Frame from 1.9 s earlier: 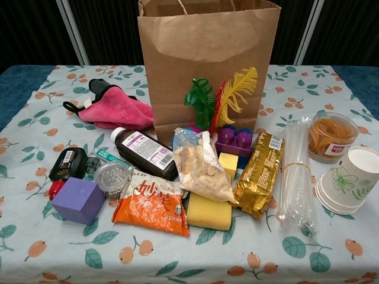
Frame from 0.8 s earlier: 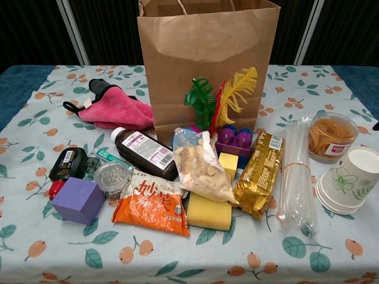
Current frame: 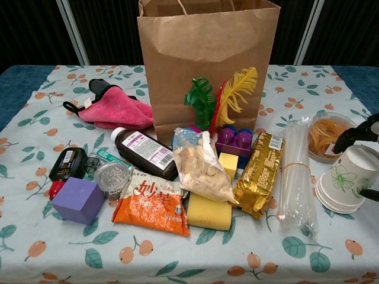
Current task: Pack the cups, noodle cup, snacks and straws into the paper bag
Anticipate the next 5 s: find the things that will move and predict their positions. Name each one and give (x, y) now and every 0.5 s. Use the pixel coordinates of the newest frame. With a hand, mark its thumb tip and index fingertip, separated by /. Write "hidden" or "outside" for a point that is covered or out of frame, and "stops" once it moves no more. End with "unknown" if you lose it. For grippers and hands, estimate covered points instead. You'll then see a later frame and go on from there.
stack of white paper cups: (348, 179) (351, 162) (352, 4) (277, 2) (232, 1) hidden hidden hidden hidden hidden hidden
clear noodle cup: (332, 137) (332, 137) (332, 137) (332, 137) (332, 137) (332, 137) (332, 137) (332, 137) (331, 138) (340, 98) hidden
five-fingered robot hand: (361, 193)/(335, 151) (367, 174)/(347, 136) outside outside outside outside (363, 121)/(351, 56) (350, 150)/(335, 96) (339, 155)/(328, 115) (343, 114)/(342, 76) outside

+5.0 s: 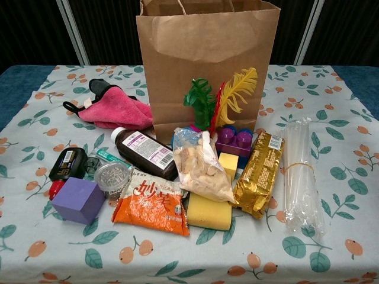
clear bag of snacks: (201, 167) (201, 167) (201, 167) (201, 167) (201, 167) (201, 167) (201, 167) (201, 167) (201, 167) (202, 167) (192, 156)
five-fingered robot hand: outside outside outside outside outside (322, 144)/(289, 79) (282, 163)/(229, 99) (261, 159)/(199, 123) (240, 157)/(180, 137) (225, 165)/(179, 151) (212, 157)/(176, 140)

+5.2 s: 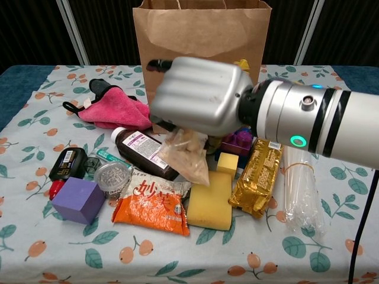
clear bag of snacks: (185, 148) (136, 5) hidden hidden hidden hidden hidden hidden hidden hidden hidden
five-fingered robot hand: (206, 149)/(172, 129) outside outside outside outside outside outside outside outside (368, 137)/(326, 95) (341, 186)/(303, 154)

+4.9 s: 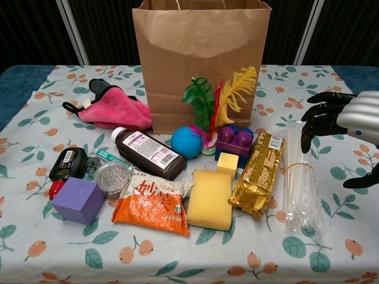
five-fingered robot hand: (344, 185)/(305, 151) (329, 194)/(293, 165) (335, 196)/(298, 169) (370, 189)/(329, 157) (330, 188)/(294, 163) (327, 185)/(290, 159) (323, 189)/(287, 163) (336, 180)/(300, 153) (343, 160)/(307, 134) (332, 145)/(300, 123) (320, 148)/(284, 125)

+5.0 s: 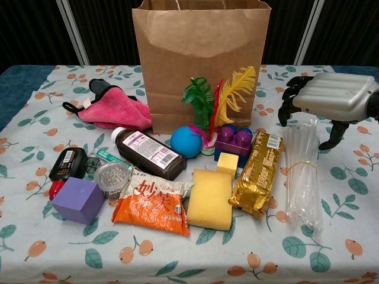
bundle of wrapped straws: (303, 176) (299, 175) (299, 169) (323, 85) hidden hidden (240, 1) (216, 2) (242, 4) stops
five-fingered robot hand: (320, 148)/(284, 125) (326, 166)/(286, 145) (323, 152)/(306, 134) (359, 66)/(343, 49) outside outside outside outside outside outside (340, 89)/(291, 46)

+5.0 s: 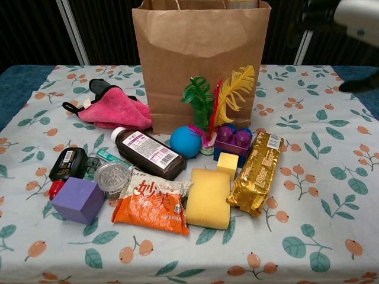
gold foil snack pack: (256, 173) (256, 173) (256, 173) (256, 173) (259, 168) (247, 98) (238, 13) hidden hidden (199, 2) (207, 5)
yellow sponge: (208, 199) (208, 199) (208, 199) (208, 199) (212, 191) (205, 194) (212, 204) stops
blue ball: (187, 143) (187, 143) (187, 143) (187, 143) (183, 140) (175, 136) stops
colourful feather shuttlecock: (216, 109) (216, 109) (216, 109) (216, 109) (209, 107) (203, 106) (208, 109) stops
five-fingered robot hand: (340, 89)/(291, 46) (307, 156)/(260, 130) (280, 179)/(232, 157) (279, 188)/(232, 169) (276, 184)/(243, 168) (267, 119)/(230, 93) (261, 39)/(216, 3) outside outside outside outside

